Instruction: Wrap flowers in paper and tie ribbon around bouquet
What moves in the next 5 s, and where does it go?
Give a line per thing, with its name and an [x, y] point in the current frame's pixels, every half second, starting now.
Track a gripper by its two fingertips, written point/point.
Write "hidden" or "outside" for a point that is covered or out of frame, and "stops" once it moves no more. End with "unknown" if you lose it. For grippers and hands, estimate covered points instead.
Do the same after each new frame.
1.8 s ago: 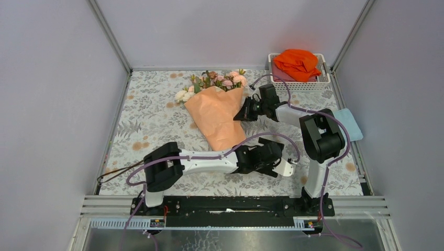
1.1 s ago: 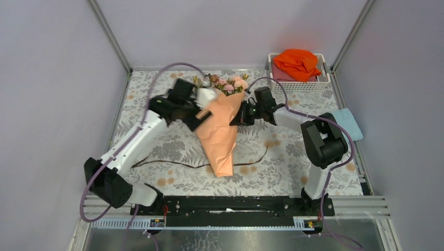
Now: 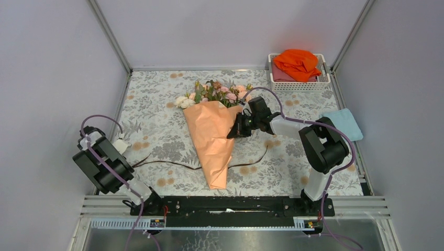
flower bouquet in peach paper: [212, 126] [212, 126] [212, 126] [212, 126] [214, 127] [215, 127] [216, 128] [216, 128] [221, 126] [228, 125] [229, 123]
thin dark ribbon: [196, 168] [195, 168] [192, 168] [199, 162] [211, 153] [216, 152] [218, 153] [219, 151] [234, 140] [252, 126] [239, 134]
robot's left gripper: [98, 169]/[109, 177] [103, 173]/[105, 175] [114, 166]/[114, 166] [158, 116]/[158, 116] [206, 120]/[206, 120] [219, 143]/[219, 143] [218, 143]/[218, 143] [218, 143]/[218, 143] [217, 135]/[217, 135] [217, 128]/[217, 128] [218, 128]/[218, 128]
robot's right gripper: [227, 137]/[227, 137] [227, 137]/[227, 137] [228, 138]/[228, 138] [228, 138]/[228, 138] [229, 141]/[229, 141] [231, 142]/[233, 143] [255, 136]/[270, 138] [264, 153]/[264, 153] [291, 104]/[291, 104] [321, 57]/[321, 57] [223, 107]/[223, 107]

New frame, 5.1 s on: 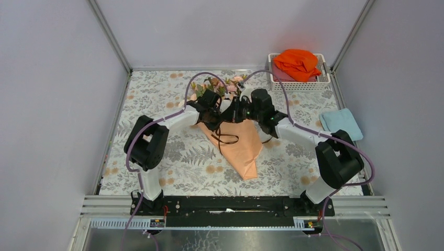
thin dark ribbon: [237, 135] [232, 135] [233, 131] [233, 131] [234, 130] [234, 130] [232, 130] [232, 126] [232, 126] [234, 123] [235, 120]
robot's left gripper: [217, 128]/[217, 128] [216, 122]/[216, 122] [220, 123]/[220, 123] [232, 110]/[232, 110] [230, 112]/[230, 112] [232, 112]/[232, 112] [232, 111]/[232, 111] [211, 109]/[216, 120] [209, 114]/[210, 124] [212, 123]/[212, 123] [210, 126]/[210, 126]
robot's right gripper: [220, 116]/[220, 116] [227, 125]/[227, 125] [223, 113]/[223, 113] [218, 120]/[221, 121] [235, 101]/[240, 101] [236, 123]/[240, 122] [236, 123]/[236, 123] [238, 113]/[238, 113] [238, 113]/[238, 113] [237, 111]/[237, 111] [235, 85]/[235, 85]

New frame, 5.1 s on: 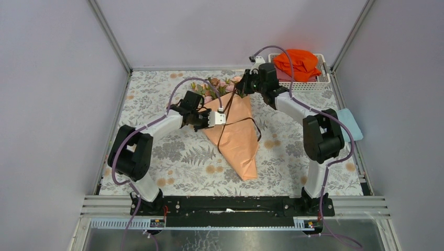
thin dark ribbon: [235, 119] [235, 121] [235, 123] [234, 126] [234, 127] [234, 129] [233, 131] [231, 134] [235, 136] [244, 137] [244, 137]
robot's left gripper: [210, 126]/[210, 126] [214, 112]/[214, 112] [216, 108]/[216, 108] [218, 108]/[218, 108] [219, 109]/[219, 109] [218, 109]/[218, 109] [201, 119]/[201, 119] [173, 137]/[173, 137] [143, 148]/[143, 148] [167, 124]/[174, 134] [216, 141]/[219, 157]
robot's right gripper: [236, 86]/[236, 86] [243, 106]/[243, 106] [244, 126]/[245, 125] [244, 115]/[250, 110] [236, 132]/[235, 121] [243, 134]/[242, 131] [252, 127]/[252, 127] [280, 116]/[280, 116] [294, 125]/[294, 125] [286, 119]/[286, 119] [279, 121]/[279, 121]

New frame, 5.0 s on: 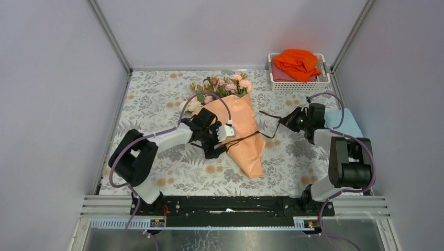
flower bouquet in peach paper: [229, 120] [229, 119] [222, 115] [208, 109] [206, 109] [205, 110] [205, 110] [207, 109] [210, 109] [212, 111] [214, 111]
thin dark ribbon: [244, 137] [245, 134] [238, 132] [223, 133] [215, 134] [212, 135] [212, 135] [213, 135] [215, 136] [217, 138] [224, 138]
robot's left gripper: [215, 141]/[218, 157] [215, 145]/[215, 145] [179, 141]/[179, 141] [151, 137]/[151, 137] [156, 138]/[156, 138] [156, 136]/[156, 136] [156, 136]/[156, 136] [157, 136]/[157, 136] [152, 141]/[152, 141] [150, 140]/[150, 140] [167, 120]/[167, 120]
robot's right gripper: [279, 121]/[279, 121] [281, 110]/[281, 110] [298, 107]/[298, 107] [309, 121]/[309, 121] [227, 125]/[233, 115] [223, 145]/[225, 134] [223, 136]/[226, 124] [221, 140]/[221, 140] [247, 142]/[247, 142] [255, 141]/[255, 141] [249, 145]/[253, 144]

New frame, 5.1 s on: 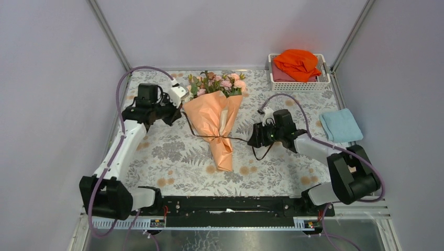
robot's left gripper: [181, 115]/[181, 115] [187, 114]/[187, 114] [183, 120]/[183, 120] [166, 155]/[172, 164] [193, 132]/[204, 146] [202, 125]/[214, 139] [202, 128]/[215, 134] [211, 131]/[214, 132] [213, 132]/[213, 132] stops
robot's right gripper: [248, 143]/[254, 140] [206, 129]/[209, 114] [201, 129]/[201, 129] [206, 129]/[206, 129] [208, 125]/[208, 125] [207, 125]/[207, 125] [205, 125]/[205, 125] [205, 126]/[205, 126] [206, 128]/[211, 125] [270, 114]/[286, 115] [276, 128]/[286, 129]

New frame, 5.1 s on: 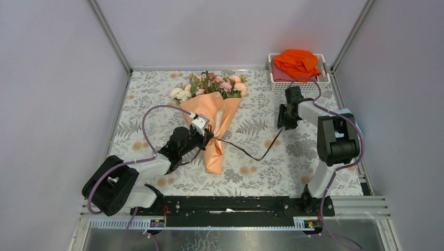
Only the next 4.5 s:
thin dark ribbon: [230, 144] [231, 144] [208, 128] [201, 138] [200, 141] stops
robot's left gripper: [214, 134]/[214, 134] [213, 134]/[213, 134] [215, 136]/[215, 136] [214, 138]/[214, 138] [215, 139]/[215, 139] [216, 141]/[216, 141] [217, 141]/[217, 141] [217, 141]/[217, 141] [200, 120]/[205, 136] [179, 125]/[181, 136]
robot's right gripper: [279, 128]/[285, 129] [282, 120]/[282, 120] [188, 85]/[188, 85] [178, 107]/[189, 101] [225, 126]/[222, 108] [218, 146]/[212, 131] [212, 142]/[209, 135] [212, 140]/[212, 140] [212, 136]/[212, 136] [211, 136]/[211, 136]

